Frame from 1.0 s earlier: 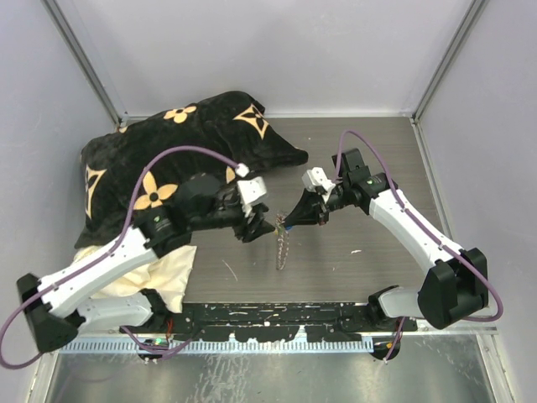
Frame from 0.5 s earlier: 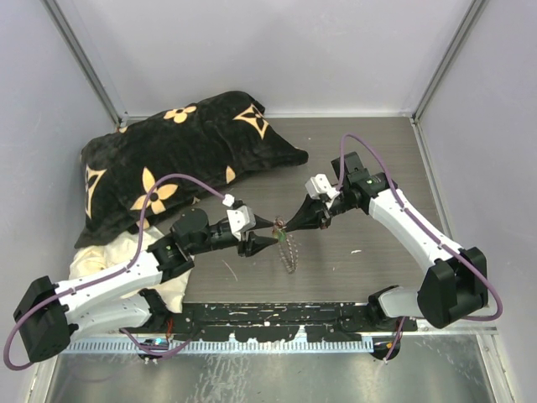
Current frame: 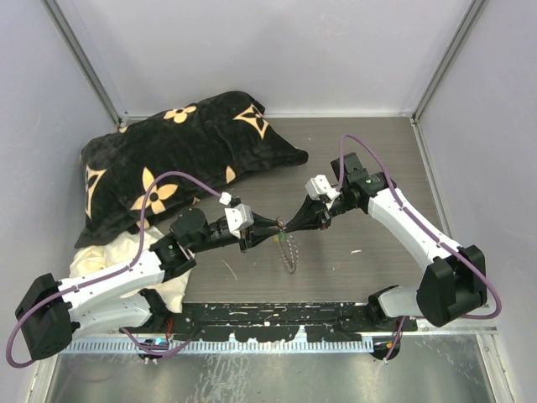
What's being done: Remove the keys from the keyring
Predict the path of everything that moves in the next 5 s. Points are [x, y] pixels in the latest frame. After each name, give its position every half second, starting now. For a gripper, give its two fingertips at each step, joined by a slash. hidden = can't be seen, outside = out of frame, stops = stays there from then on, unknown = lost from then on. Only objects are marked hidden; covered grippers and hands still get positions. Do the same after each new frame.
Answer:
large coiled metal keyring: [287, 248] [287, 248] [286, 248] [287, 248] [288, 248] [287, 247] [289, 244] [312, 223] [336, 201] [348, 187] [313, 207]
key with blue tag: hidden hidden hidden hidden hidden hidden hidden hidden hidden [368, 185] [326, 196]
robot's left gripper: [278, 223]/[280, 229] [278, 227]/[280, 233] [280, 229]/[281, 233] [279, 229]/[280, 232] [279, 230]/[279, 231] [280, 237]/[280, 237] [275, 232]/[275, 233] [258, 209]/[258, 209] [317, 175]/[318, 175] [326, 173]/[338, 173] [252, 176]/[274, 191]
robot's right gripper: [285, 229]/[285, 229] [285, 229]/[285, 229] [285, 230]/[285, 230] [285, 230]/[285, 230] [285, 229]/[285, 229] [285, 228]/[285, 228] [288, 224]/[288, 224] [312, 197]/[312, 197] [357, 167]/[357, 167] [368, 167]/[368, 167] [333, 187]/[333, 187]

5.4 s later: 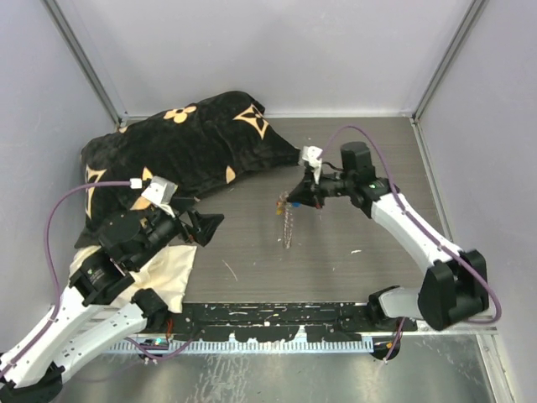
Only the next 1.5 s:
large coiled metal keyring: [288, 222] [276, 215] [266, 213] [256, 210]
key with blue tag: [294, 204] [284, 207] [286, 212] [288, 218]
key with yellow tag: [279, 206] [269, 207] [266, 211] [262, 215]
robot's left gripper: [197, 200]/[224, 213] [180, 217]/[205, 222] [200, 218]/[225, 224] [195, 148]/[215, 147]
robot's right gripper: [288, 197]/[288, 197] [262, 188]/[262, 188] [287, 198]/[299, 181] [327, 117]/[357, 95]

